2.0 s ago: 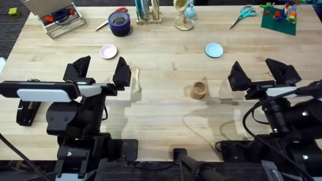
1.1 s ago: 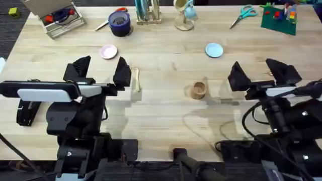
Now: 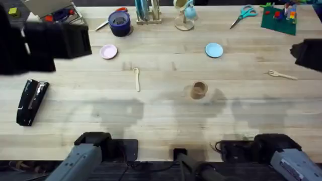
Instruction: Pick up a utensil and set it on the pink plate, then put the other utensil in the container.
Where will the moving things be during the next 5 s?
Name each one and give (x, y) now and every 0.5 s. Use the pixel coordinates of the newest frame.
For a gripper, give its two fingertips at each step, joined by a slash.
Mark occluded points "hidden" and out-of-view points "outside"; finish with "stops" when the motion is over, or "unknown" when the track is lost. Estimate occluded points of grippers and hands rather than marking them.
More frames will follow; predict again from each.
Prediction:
robot's left gripper: (26, 37)/(79, 39) (41, 30)/(88, 31) (61, 43)/(101, 40) (102, 62)/(132, 61) (116, 72)/(141, 70) (125, 79)/(147, 77) (128, 81)/(149, 79) (129, 80)/(150, 77) (129, 78)/(150, 75) (130, 78)/(150, 75) (141, 75)/(141, 75)
robot's right gripper: (297, 45)/outside (288, 43)/outside stops

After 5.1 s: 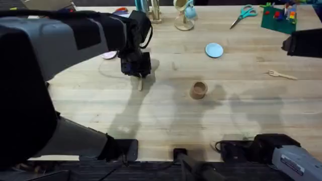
wooden spoon: (140, 78) (133, 74) (122, 48) (99, 41) (102, 42) (103, 48) (106, 50) (108, 51) stops
robot's left gripper: (140, 76)/(141, 75) (135, 71)/(135, 71) (122, 42)/(122, 42) (99, 35)/(99, 35) (102, 37)/(102, 37) (103, 43)/(103, 43) (107, 46)/(107, 46) (108, 47)/(108, 47) (107, 48)/(110, 48) (106, 47)/(110, 45) (96, 36)/(115, 33)

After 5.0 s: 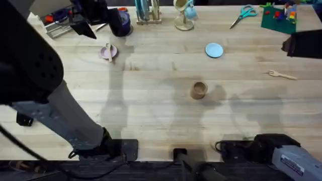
robot's left gripper: (96, 36)/(115, 33) (84, 22)/(113, 19) (55, 17)/(99, 16) (55, 33)/(102, 39) (97, 49)/(130, 66) (128, 64)/(149, 83) (129, 68)/(147, 93) (140, 67)/(150, 100) stops
robot's right gripper: (287, 43)/outside (287, 43)/outside (287, 43)/outside (287, 43)/outside (287, 43)/outside (287, 44)/outside (286, 48)/outside (286, 61)/outside (284, 64)/(315, 46) (287, 66)/(304, 49) (286, 68)/(295, 47)

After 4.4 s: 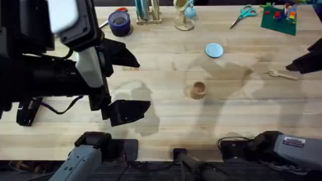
wooden fork: (282, 75) (282, 75) (282, 75) (282, 75) (282, 75) (282, 75) (282, 75) (282, 75) (282, 75) (281, 75) (283, 64)
robot's right gripper: (288, 65)/(308, 48) (284, 67)/(296, 48) (291, 72)/(295, 50) (289, 72)/(293, 51) (285, 81)/(286, 64) (283, 80)/(284, 63) (279, 79)/(281, 62) (276, 80)/(280, 63) (276, 80)/(280, 64) (278, 73)/(278, 72) (278, 72)/(278, 72)

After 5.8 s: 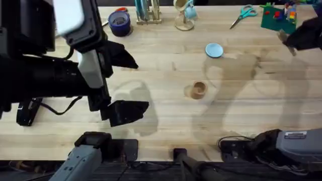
wooden fork: (286, 42) (266, 18) (244, 17) (225, 27) (214, 39) (208, 52) (202, 66) (199, 72) (198, 77) (197, 82) (196, 83)
robot's right gripper: (284, 40)/(284, 40) (275, 6)/(275, 6) (244, 10)/(244, 10) (227, 23)/(227, 23) (217, 34)/(217, 34) (209, 49)/(209, 49) (203, 66)/(203, 65) (200, 69)/(200, 69) (199, 73)/(199, 73) (197, 80)/(197, 80) (197, 81)/(197, 81)

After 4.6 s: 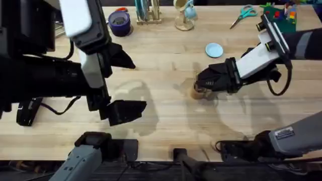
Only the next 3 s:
wooden fork: (197, 82) (196, 83) (196, 84) (195, 89) stops
robot's right gripper: (197, 81)/(197, 80) (197, 81)/(197, 81) (197, 81)/(197, 81) (198, 85)/(196, 74) (205, 76)/(199, 58) (217, 42)/(210, 25) (224, 38)/(229, 28)

